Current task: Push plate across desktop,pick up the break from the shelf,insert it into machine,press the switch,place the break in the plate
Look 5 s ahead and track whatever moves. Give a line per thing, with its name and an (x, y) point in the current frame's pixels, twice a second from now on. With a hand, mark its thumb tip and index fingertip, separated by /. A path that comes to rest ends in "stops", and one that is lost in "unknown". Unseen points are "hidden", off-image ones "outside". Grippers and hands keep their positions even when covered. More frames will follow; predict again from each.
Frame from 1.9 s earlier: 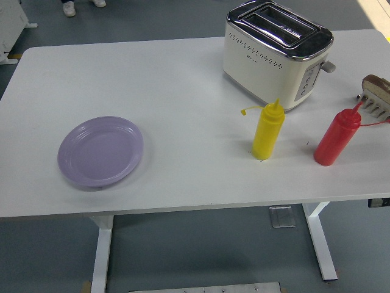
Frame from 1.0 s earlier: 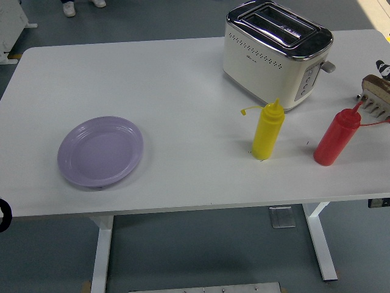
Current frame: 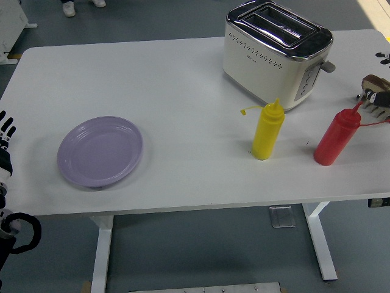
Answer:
purple plate: (101, 151) (101, 151) (101, 151) (101, 152) (113, 151) (128, 153) (142, 153) (154, 156) (163, 160) (169, 162) (170, 162)
slice of bread: (378, 90) (378, 90) (378, 90) (378, 90) (378, 91) (377, 88) (376, 82) (376, 66) (375, 41) (367, 19) (347, 8)
left robot hand: (0, 105)/(0, 107) (0, 107)/(12, 109) (2, 110)/(27, 113) (30, 112)/(54, 115) (49, 112)/(73, 115) (64, 109)/(88, 113) (78, 108)/(103, 112) (88, 105)/(113, 109) (99, 102)/(125, 108) (104, 100)/(130, 105) (87, 91)/(118, 95)
right robot hand: (366, 92)/(376, 55) (367, 94)/(377, 59) (371, 97)/(379, 69) (373, 95)/(377, 78) (374, 92)/(376, 78) (377, 85)/(379, 73) (382, 73)/(384, 62) (387, 57)/(389, 45) (389, 30)/(389, 18) (389, 6)/(389, 0) outside

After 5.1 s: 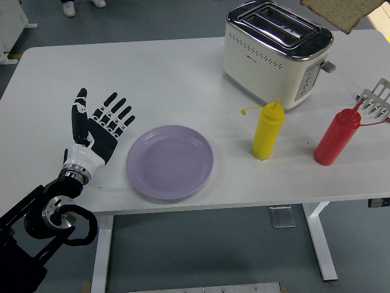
slice of bread: (343, 6) (308, 4) (291, 2) (275, 4) (290, 5) (285, 6) (280, 12) (276, 16) (274, 20) (272, 26) (272, 29)
left robot hand: (83, 89)/(116, 93) (60, 83)/(94, 85) (41, 82)/(77, 83) (33, 83)/(69, 83) (31, 83)/(67, 83) (31, 84)/(67, 84) stops
right robot hand: outside outside outside outside outside outside outside (274, 0)/(280, 0) (269, 12)/(275, 1) (266, 26)/(272, 10) (262, 30)/(269, 10)

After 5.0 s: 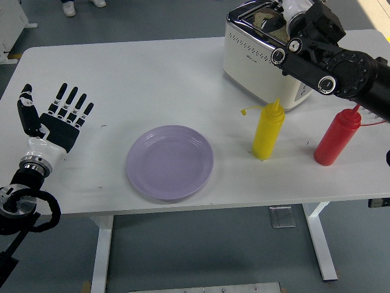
gray toaster lever: hidden hidden hidden (327, 69) (327, 69) (327, 69) (327, 69) (326, 71) (324, 75) (321, 82) (319, 86)
right robot hand: (262, 30)/(269, 10) (261, 19)/(267, 3) (264, 7)/(270, 0) outside outside (349, 60)/(336, 55) (337, 69)/(324, 64) (333, 73)/(321, 68) (331, 78)/(319, 73) (327, 85)/(316, 79) (323, 90)/(313, 84)

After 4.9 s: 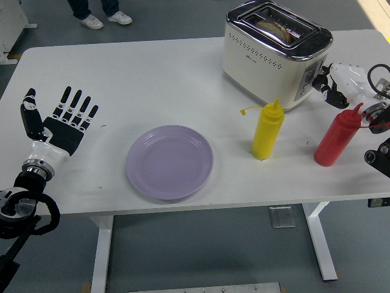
slice of bread: (273, 35) (273, 35) (273, 35) (275, 26) (275, 24) stops
gray toaster lever: (319, 85) (318, 87) (318, 86) (325, 72) (327, 69) (327, 69) (327, 69) (327, 69) (327, 69) (327, 69) hidden
right robot hand: (324, 90)/(313, 84) (323, 91)/(312, 85) (323, 91)/(313, 85) (336, 65)/(325, 61) (361, 34)/(349, 30) (343, 14)/(333, 10) (311, 2)/(307, 0) (282, 4)/(286, 0) (271, 14)/(276, 1) (270, 24)/(273, 5) (270, 24)/(274, 7)

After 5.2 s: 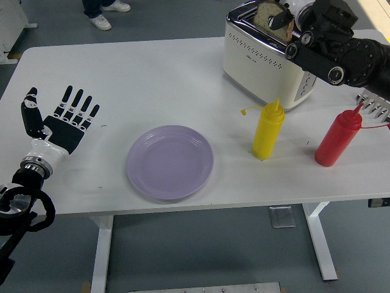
slice of bread: (274, 23) (274, 13) (272, 2) (263, 1) (218, 24) (167, 82) (139, 138) (139, 156) (150, 156) (158, 154) (161, 154)
left robot hand: (34, 88)/(71, 87) (32, 89)/(69, 87) (31, 90)/(68, 88) (31, 91)/(68, 88) (31, 92)/(68, 90) (30, 93)/(67, 91) (29, 93)/(65, 90) (26, 93)/(63, 90) stops
right robot hand: (270, 24)/(274, 7) (273, 7)/(278, 0) outside outside outside (169, 57)/(170, 37) (136, 115)/(133, 96) (133, 136)/(130, 118) (144, 138)/(140, 120) (153, 136)/(149, 121) (156, 137)/(153, 121)

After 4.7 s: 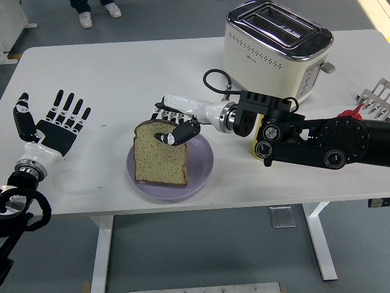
slice of bread: (160, 153) (161, 154) (165, 154) (167, 153) (167, 153) (168, 160) stops
left robot hand: (25, 93)/(61, 91) (26, 95)/(62, 92) (25, 95)/(61, 93) (23, 96)/(59, 93) (21, 97)/(56, 94) (19, 98)/(55, 95) (19, 97)/(55, 94) (16, 93)/(54, 89) (9, 81)/(50, 75) (4, 65)/(46, 56) (8, 59)/(52, 48)
right robot hand: (155, 136)/(151, 120) (157, 138)/(154, 122) (161, 138)/(157, 122) (159, 145)/(159, 120) (159, 143)/(160, 118) (165, 129)/(165, 107) (160, 106)/(159, 81) (255, 30)/(250, 23) outside (389, 6)/(372, 0) (389, 18)/(367, 0)

